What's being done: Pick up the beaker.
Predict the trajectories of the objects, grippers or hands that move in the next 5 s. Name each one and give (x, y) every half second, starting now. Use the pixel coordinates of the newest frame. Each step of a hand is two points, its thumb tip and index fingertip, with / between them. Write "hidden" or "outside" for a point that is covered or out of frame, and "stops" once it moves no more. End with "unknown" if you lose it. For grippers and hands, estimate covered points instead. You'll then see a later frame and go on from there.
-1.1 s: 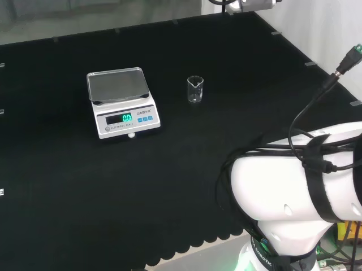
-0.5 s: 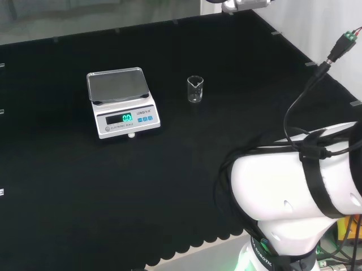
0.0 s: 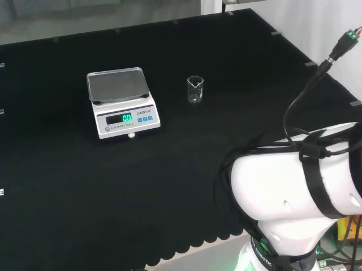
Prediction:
robot hand: outside outside (179, 16)/(217, 33) (175, 29)/(210, 42) (171, 41)/(202, 49) (171, 57)/(201, 62) (177, 68)/(206, 73) (179, 74)/(206, 79) (180, 80)/(205, 82) (184, 87)/(204, 85) (187, 89)/(202, 85)

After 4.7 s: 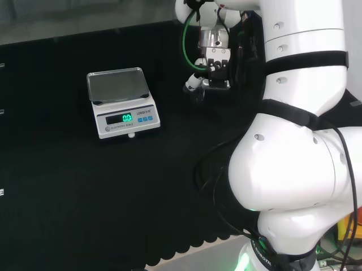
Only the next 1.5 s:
small glass beaker: (197, 90) (198, 89) (196, 84) (191, 76)
robot hand: (186, 90)/(203, 86) (188, 89)/(202, 85) (185, 85)/(199, 81) (179, 77)/(193, 72)

